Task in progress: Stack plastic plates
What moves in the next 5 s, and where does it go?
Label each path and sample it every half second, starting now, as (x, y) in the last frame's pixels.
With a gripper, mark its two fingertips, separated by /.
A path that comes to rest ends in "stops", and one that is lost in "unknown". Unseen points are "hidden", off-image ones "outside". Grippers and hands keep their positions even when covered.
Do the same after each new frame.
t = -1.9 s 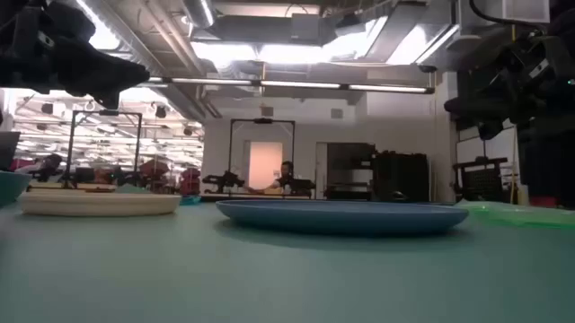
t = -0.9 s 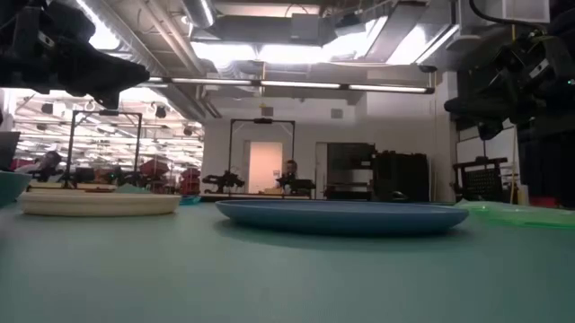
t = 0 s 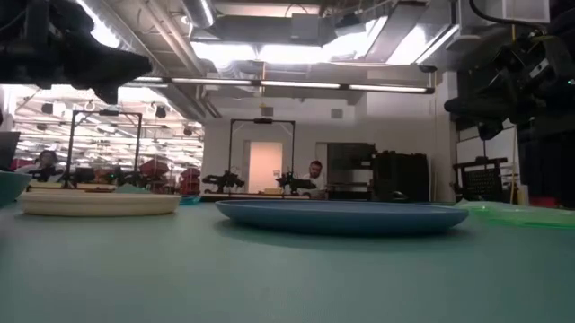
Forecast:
large teal plate: (4, 189) (4, 189) (4, 189) (4, 189) (4, 189) (4, 189) (4, 189) (4, 193) (4, 208) (9, 209) (22, 196)
robot's left gripper: (151, 65)/(148, 61) (149, 38)/(146, 32) (155, 52)/(153, 47) (156, 55)/(153, 51) (152, 50)/(149, 45) (152, 53)/(149, 48) (152, 53)/(149, 48) (152, 53)/(149, 48) (152, 55)/(149, 50) stops
robot's right gripper: (443, 106)/(443, 106) (443, 98)/(442, 98) (416, 94)/(416, 94) (333, 77)/(333, 77) (225, 58)/(225, 58) (120, 45)/(122, 48) (34, 68)/(72, 110) (8, 150)/(60, 177) (10, 190)/(51, 207) (30, 196)/(33, 197) (45, 141)/(45, 141)

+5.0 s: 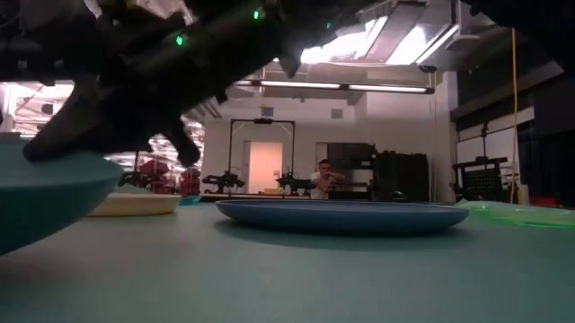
large teal plate: (22, 196) (55, 192) (88, 187) (117, 187) (153, 181) (218, 156) (296, 122) (343, 169) (350, 187) (346, 193) (344, 196)
robot's left gripper: (152, 58)/(149, 53) (152, 60)/(149, 55) (152, 60)/(149, 56) (152, 60)/(149, 56) (152, 66)/(148, 62) (152, 72)/(148, 68) (151, 71)/(147, 67) (151, 71)/(147, 67) (151, 71)/(147, 67) (152, 71)/(148, 67) (155, 77)/(151, 71)
robot's right gripper: (45, 141)/(45, 141) (117, 135)/(117, 135) (156, 127)/(156, 127) (180, 121)/(180, 121) (215, 102)/(215, 102) (262, 80)/(262, 80) (332, 74)/(332, 74) (362, 137)/(362, 137) (369, 161)/(369, 161) (359, 175)/(363, 177) (402, 122)/(402, 129)

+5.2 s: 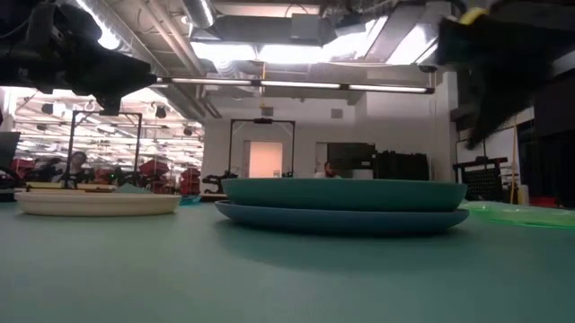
dark grey plate: hidden hidden hidden hidden hidden hidden (526, 90) (434, 96) (342, 132) hidden hidden
robot's right gripper: (470, 141)/(467, 147) outside outside outside outside outside outside (435, 127)/(435, 127) (379, 143)/(379, 143) (378, 179)/(378, 179) (373, 179)/(379, 183)

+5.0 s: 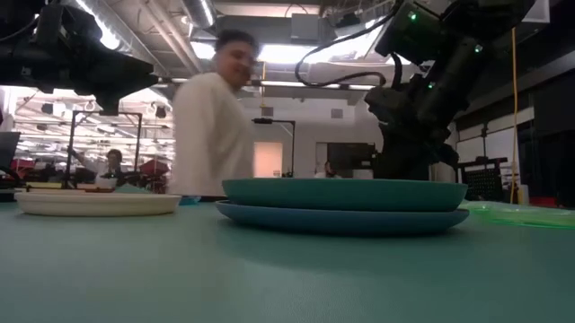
cream plate: (99, 204) (99, 204) (99, 204) (99, 204) (99, 204) (99, 204) (149, 165) (271, 118) (329, 172) (330, 176) hidden
robot's left gripper: (157, 79)/(153, 70) (152, 87)/(144, 79) (131, 113)/(118, 107) (86, 165)/(71, 167) (81, 194)/(68, 202) (74, 212)/(71, 214) (124, 149)/(123, 149) (250, 112)/(249, 113) (311, 173)/(310, 174) (313, 176)/(312, 178) (298, 147)/(290, 152)
robot's right gripper: (373, 179)/(379, 183) (370, 111)/(375, 117) (359, 114)/(367, 121) (355, 136)/(361, 141) (355, 135)/(361, 141) (356, 139)/(362, 144) (393, 70)/(391, 86) (476, 40)/(459, 66) (500, 2)/(484, 28) (491, 35)/(478, 55) (469, 46)/(459, 63)

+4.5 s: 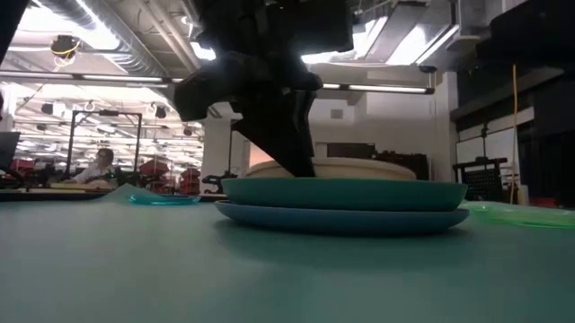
translucent blue plate: (164, 199) (164, 199) (164, 199) (164, 199) (164, 199) (164, 199) (164, 199) (161, 198) (160, 196) (175, 187) (208, 166)
robot's left gripper: (313, 176)/(312, 178) (298, 147)/(290, 152) (238, 118)/(227, 120) (208, 116)/(201, 117) (197, 145)/(195, 150) (173, 165)/(174, 173) (169, 193)/(172, 203) (166, 193)/(169, 202) (165, 198)/(166, 200) (173, 199)/(173, 199) (184, 175)/(184, 175)
robot's right gripper: (491, 35)/(478, 55) (469, 46)/(459, 63) (459, 46)/(450, 65) (458, 46)/(450, 65) (415, 85)/(413, 98) (414, 93)/(410, 105) (415, 94)/(411, 106) (417, 105)/(413, 114) (417, 104)/(414, 114) (422, 100)/(416, 114) (428, 94)/(420, 114)

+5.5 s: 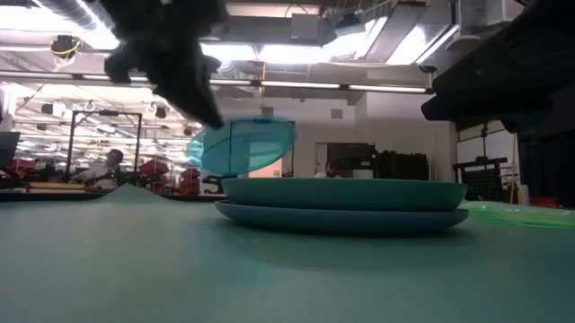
translucent blue plate: (242, 145) (298, 127) hidden hidden hidden hidden hidden hidden hidden hidden hidden
translucent green plate: (530, 216) (530, 216) (530, 216) (530, 216) (530, 216) (530, 216) (530, 216) (530, 216) (530, 216) (497, 188) (441, 140)
robot's left gripper: (221, 128)/(221, 128) (281, 105)/(281, 105) (291, 162)/(291, 163) (279, 134)/(274, 138) (270, 79)/(260, 73) (246, 66)/(236, 55) (243, 73)/(233, 63) (243, 86)/(233, 79) stops
robot's right gripper: (430, 95)/(421, 114) (438, 99)/(425, 118) (475, 81)/(451, 107) (440, 85)/(425, 107) (490, 76)/(477, 93) (551, 167)/(552, 168) (527, 212)/(529, 206) (504, 213)/(506, 207) (512, 227)/(512, 227) (506, 193)/(506, 193) (446, 123)/(446, 123)

